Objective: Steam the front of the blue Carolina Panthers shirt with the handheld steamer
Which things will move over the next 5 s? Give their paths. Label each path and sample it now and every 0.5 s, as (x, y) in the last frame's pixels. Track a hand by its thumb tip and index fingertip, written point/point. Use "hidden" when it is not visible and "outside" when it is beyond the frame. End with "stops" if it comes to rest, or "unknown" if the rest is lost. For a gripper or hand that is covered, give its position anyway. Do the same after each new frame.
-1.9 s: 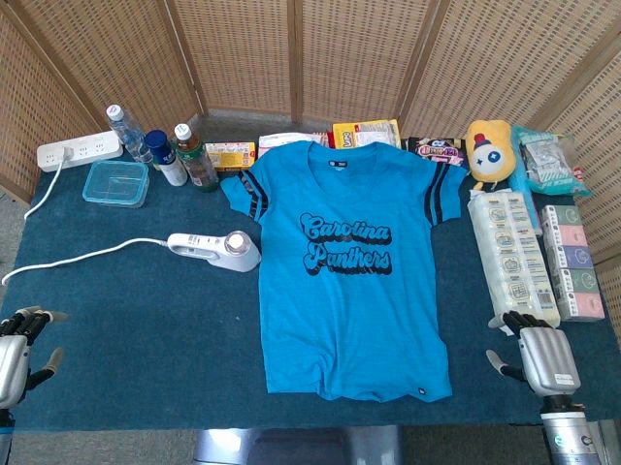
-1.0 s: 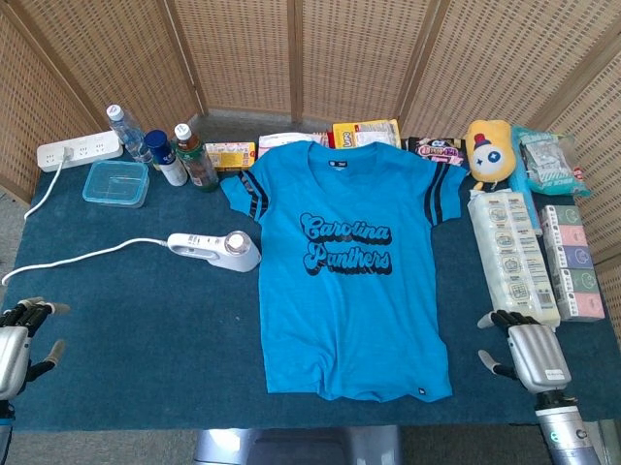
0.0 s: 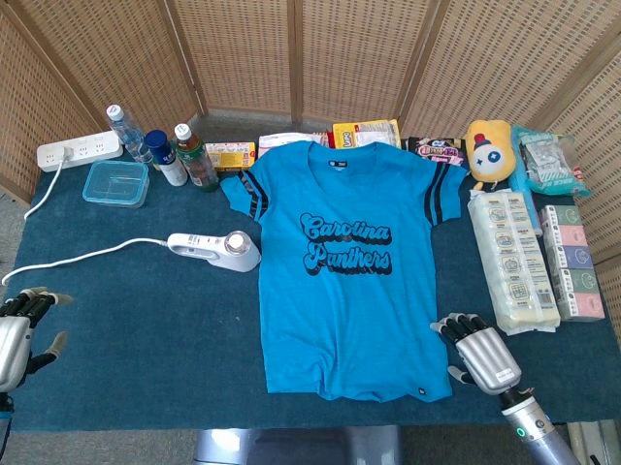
left robot hand: (65, 333)/(73, 299) (67, 336)/(74, 303) (70, 336)/(78, 303) (71, 335)/(78, 302) (73, 333)/(80, 300) (71, 333)/(78, 299) (71, 332)/(77, 298) (83, 323)/(93, 290) (100, 291)/(110, 258) (142, 259)/(157, 225) (178, 253)/(193, 219)
right robot hand: (449, 368)/(431, 325) (454, 374)/(435, 332) (450, 374)/(431, 333) (442, 373)/(420, 331) (434, 370)/(411, 331) (424, 357)/(408, 336) (420, 353)/(409, 344) (418, 349)/(408, 340) (419, 349)/(409, 341) (418, 344)/(408, 336) (421, 338)/(411, 330)

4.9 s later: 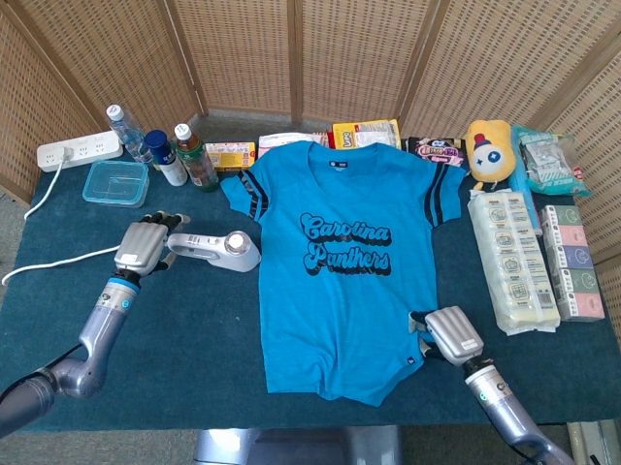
white handheld steamer: (217, 251) (217, 251) (217, 251) (222, 254) (224, 264) (231, 277) (249, 288) (275, 297) (300, 307) (290, 297) (271, 274)
left robot hand: (175, 253)/(189, 220) (192, 252)/(207, 216) (210, 250)/(225, 212) (215, 253)/(226, 237) (211, 263)/(221, 246) (220, 274)/(233, 256) (240, 284)/(254, 266) (268, 293)/(281, 275) (294, 302)/(306, 286) (284, 293)/(296, 277) (265, 272)/(276, 256)
right robot hand: (420, 339)/(410, 330) (423, 336)/(414, 327) (426, 333)/(417, 324) (426, 330)/(418, 322) (423, 331)/(414, 323) (424, 333)/(415, 325) (425, 333)/(416, 324) (428, 331)/(419, 322) stops

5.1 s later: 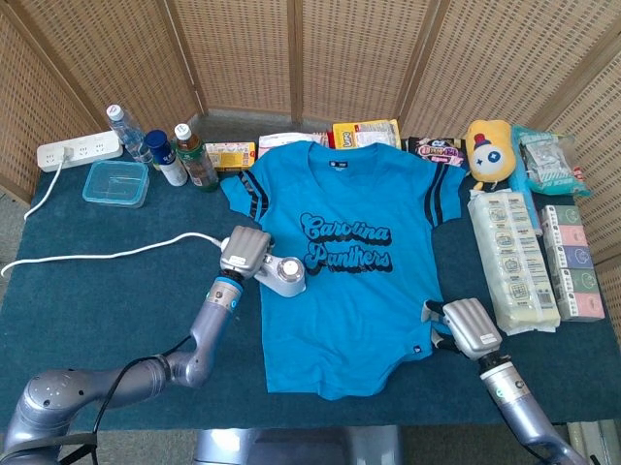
white handheld steamer: (267, 268) (297, 285) (301, 314) (295, 326) (279, 301) (280, 276) (297, 273) (309, 279) (299, 270) (297, 268) (315, 288)
left robot hand: (261, 267)/(272, 251) (292, 284)/(303, 267) (296, 309)/(308, 295) (291, 319)/(303, 306) (275, 297)/(287, 282) (275, 275)/(286, 259) (291, 274)/(302, 257) (303, 279)/(314, 263) (293, 271)/(303, 255) (292, 269)/(301, 253) (310, 287)/(321, 271)

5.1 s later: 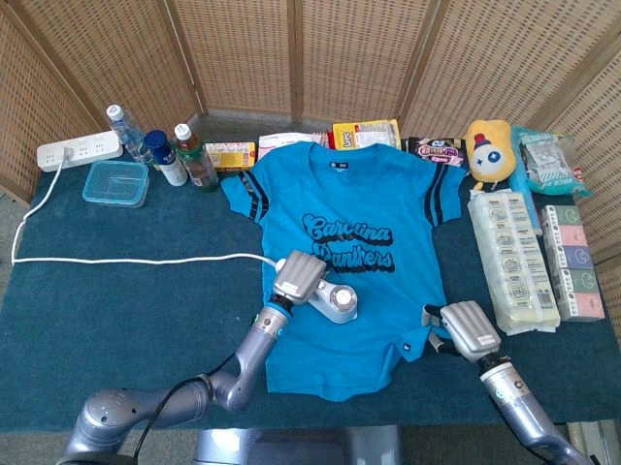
white handheld steamer: (319, 293) (284, 289) (236, 268) (199, 249) (194, 244) (208, 246) (217, 248) stops
left robot hand: (314, 292)/(325, 275) (278, 286)/(289, 269) (226, 267)/(236, 249) (187, 251)/(197, 232) (182, 246)/(190, 227) (198, 248)/(206, 230) (205, 250)/(215, 230) (207, 250)/(223, 205) (207, 250)/(215, 191) (210, 248)/(217, 196) (167, 275)/(172, 219)
right robot hand: (429, 332)/(423, 324) (426, 334)/(421, 325) (427, 334)/(421, 325) (428, 337)/(421, 321) (432, 343)/(420, 305) (440, 346)/(425, 293) (445, 341)/(434, 285) (446, 340)/(436, 284) (445, 338)/(435, 282) (447, 338)/(437, 282) (463, 335)/(458, 282)

